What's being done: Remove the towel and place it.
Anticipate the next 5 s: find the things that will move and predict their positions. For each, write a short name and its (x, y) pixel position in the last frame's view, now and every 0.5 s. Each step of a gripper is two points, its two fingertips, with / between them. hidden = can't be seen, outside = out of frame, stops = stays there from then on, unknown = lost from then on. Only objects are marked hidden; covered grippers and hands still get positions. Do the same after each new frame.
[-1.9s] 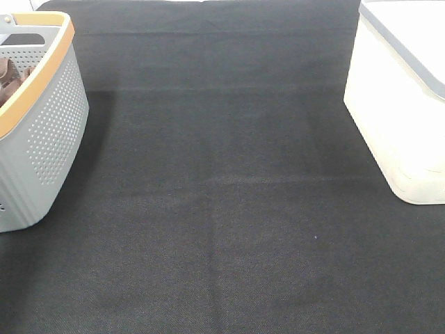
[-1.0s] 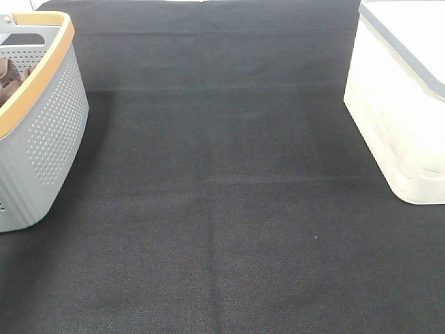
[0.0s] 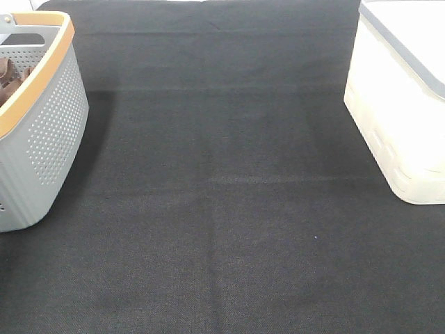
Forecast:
brown towel: (7, 90) (7, 90) (7, 90) (7, 90) (7, 90) (7, 90) (7, 90) (7, 90) (10, 80) (15, 61) (20, 42)

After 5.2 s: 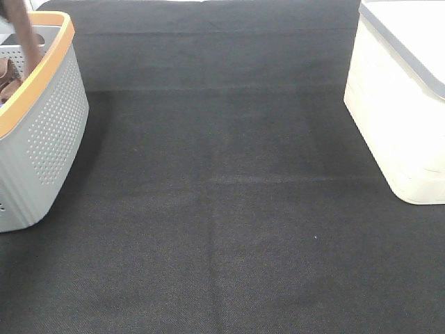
brown towel: (22, 35) (40, 28) (124, 38) (159, 43) (144, 42) (158, 45) (172, 48) (191, 55) (162, 57) (173, 58) (216, 61)
right gripper: outside outside outside outside (196, 62)/(233, 25) (182, 55)/(209, 25) (167, 49)/(185, 26) (164, 46)/(178, 28) (150, 67)/(161, 59) outside outside

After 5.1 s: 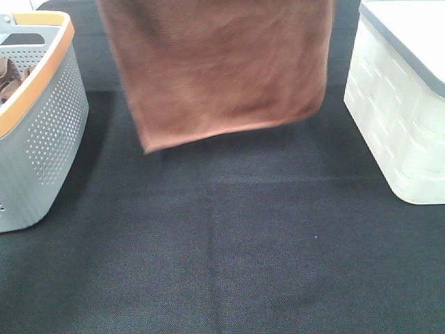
brown towel: (221, 61) (224, 42) (229, 40) (237, 70) (244, 101) (247, 125) (240, 151) (243, 169) (248, 178) stops
left gripper: outside outside outside (130, 37)/(136, 38) (132, 91)/(138, 92) (135, 148)/(142, 147) (128, 191)/(134, 189) (111, 204)/(131, 207) (90, 154)/(136, 170) (73, 96)/(125, 115) outside
right gripper: outside outside outside outside (336, 106)/(341, 105) (338, 119)/(344, 119) (337, 161)/(343, 161) (331, 192)/(353, 187) (326, 164)/(379, 154) (337, 111)/(396, 103) outside

